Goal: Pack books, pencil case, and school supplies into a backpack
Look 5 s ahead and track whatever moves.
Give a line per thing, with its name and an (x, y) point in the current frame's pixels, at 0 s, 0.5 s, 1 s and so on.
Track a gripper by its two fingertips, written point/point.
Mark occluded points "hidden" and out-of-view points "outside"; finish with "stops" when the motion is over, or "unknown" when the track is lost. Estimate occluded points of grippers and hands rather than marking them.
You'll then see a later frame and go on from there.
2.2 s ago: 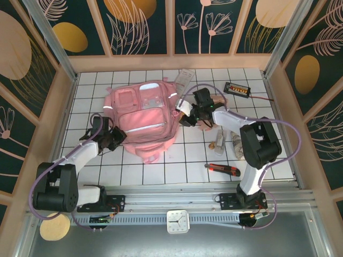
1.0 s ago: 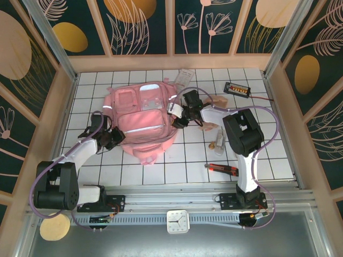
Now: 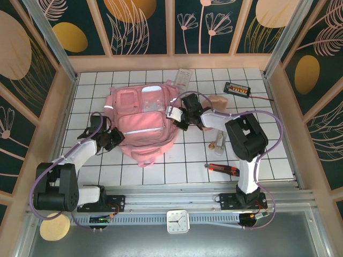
pink backpack: (143, 121) (143, 123) (143, 125) (144, 125) (145, 125) (146, 124) (147, 124) (149, 122) (150, 120) (150, 117) (151, 115)
robot's left gripper: (122, 139)/(123, 138) (123, 140)/(124, 140) (122, 142)/(123, 141) (109, 130)/(124, 124) (127, 112)/(141, 123) (135, 125)/(145, 136) (144, 133)/(144, 133) (153, 131)/(153, 131) (156, 128)/(159, 129) (143, 119)/(159, 128) (133, 124)/(147, 136)
robot's right gripper: (173, 120)/(173, 120) (172, 133)/(172, 133) (166, 145)/(166, 145) (155, 129)/(155, 129) (158, 125)/(158, 124) (161, 122)/(161, 122) (161, 122)/(161, 122) (164, 123)/(164, 123) (165, 121)/(165, 121) (172, 111)/(172, 111) (174, 108)/(174, 108)

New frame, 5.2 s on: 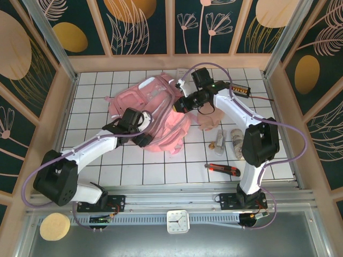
pink backpack: (151, 114) (154, 112) (157, 111) (160, 110) (162, 111) (164, 111) (164, 110) (162, 108) (160, 106) stops
robot's left gripper: (136, 124)/(149, 137) (150, 129)/(150, 129) (153, 123)/(153, 123) (157, 116)/(157, 116) (155, 112)/(155, 112) (155, 114)/(156, 114) (154, 118)/(158, 119) (146, 130)/(155, 130) (152, 129)/(162, 128) (147, 125)/(157, 124) (154, 121)/(162, 121)
robot's right gripper: (173, 108)/(174, 108) (178, 109)/(178, 108) (169, 125)/(169, 124) (158, 130)/(158, 130) (150, 124)/(153, 124) (166, 103)/(177, 105) (164, 93)/(165, 93) (161, 79)/(161, 80) (159, 80)/(160, 81) stops

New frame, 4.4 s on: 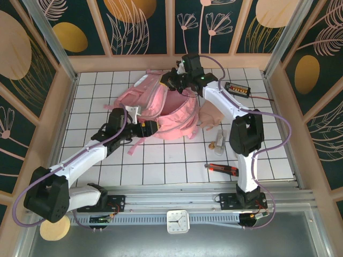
pink backpack: (160, 107) (159, 106) (159, 105) (159, 105) (158, 105) (158, 105) (154, 110) (155, 111) stops
robot's left gripper: (148, 125)/(158, 125) (153, 123)/(161, 123) (157, 120)/(163, 120) (158, 119)/(164, 119) (160, 119)/(163, 119) (156, 121)/(156, 121) (132, 124)/(132, 124) (114, 120)/(130, 119) (142, 104)/(161, 113) (147, 98)/(154, 102) (141, 98)/(143, 98)
robot's right gripper: (159, 81)/(160, 82) (159, 81)/(160, 82) (156, 79)/(157, 80) (156, 79)/(157, 80) (156, 79)/(157, 80) (157, 79)/(158, 80) (159, 83)/(160, 84) (160, 83)/(160, 84) (158, 82)/(158, 83) (156, 82)/(156, 83) (197, 67)/(206, 81)

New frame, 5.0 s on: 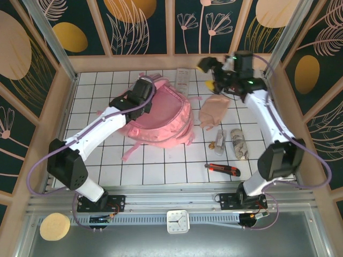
pink backpack: (153, 114) (152, 114) (151, 115) (151, 115) (151, 115) (151, 116) (152, 116) (153, 115) (151, 116) (148, 119) (145, 121)
peach fabric pouch: (213, 112) (214, 111) (214, 111) (206, 107) (188, 98) (170, 100) (153, 111) (143, 111) (139, 112) (137, 115) (135, 117)
robot's left gripper: (141, 98)/(143, 98) (137, 97)/(139, 97) (135, 100)/(137, 100) (136, 101)/(138, 102) (138, 103)/(140, 103) (137, 103)/(139, 103) (141, 104)/(143, 104) (142, 105)/(144, 105) (135, 106)/(137, 106) (131, 110)/(133, 110) (134, 114)/(136, 114)
robot's right gripper: (196, 67)/(205, 80) (217, 102)/(230, 111) (216, 107)/(226, 113) (219, 107)/(219, 108) (214, 82)/(214, 82) (170, 101)/(170, 101) (159, 105)/(159, 105) (145, 102)/(151, 107) (162, 86)/(174, 94) (181, 83)/(197, 87) (173, 85)/(189, 86)

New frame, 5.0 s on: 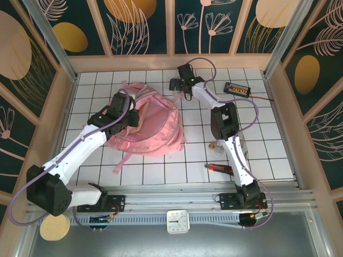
clear plastic pencil case: (181, 83) (181, 84) (187, 93) (189, 93) (188, 93) (188, 94) (189, 94) (195, 100) (178, 95) (154, 119) (148, 116)
robot's left gripper: (134, 114)/(136, 114) (134, 119)/(135, 119) (133, 119)/(135, 119) (137, 115)/(139, 115) (131, 112)/(133, 112) (124, 111)/(126, 111) (125, 111)/(127, 111) (128, 111)/(130, 111) (133, 108)/(135, 108) (137, 107)/(138, 107) (144, 109)/(146, 109)
robot's right gripper: (173, 85)/(189, 86) (178, 89)/(189, 90) (192, 99)/(192, 99) (196, 95)/(204, 96) (185, 96)/(201, 95) (181, 98)/(195, 95) (190, 96)/(191, 95) (195, 101)/(196, 101) (179, 97)/(179, 97) (155, 121)/(156, 121) (148, 111)/(148, 111)

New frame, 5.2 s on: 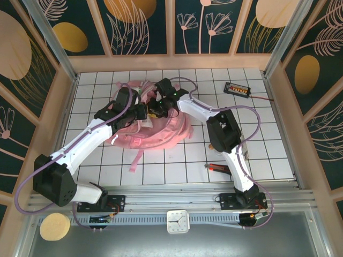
robot's left gripper: (144, 109)/(146, 109) (145, 109)/(147, 109) (134, 109)/(152, 105) (118, 138)/(133, 127) (108, 147)/(114, 131) (115, 138)/(118, 131) (121, 142)/(125, 132) (122, 150)/(125, 141) (125, 141)/(125, 141) (125, 137)/(125, 137) (126, 137)/(126, 137)
robot's right gripper: (145, 112)/(149, 114) (150, 105)/(165, 109) (174, 95)/(189, 99) (160, 122)/(176, 124) (148, 128)/(166, 129) (150, 124)/(166, 125) (128, 131)/(143, 130) (134, 144)/(147, 143) (133, 140)/(146, 141) (132, 130)/(144, 132) (134, 134)/(144, 135)

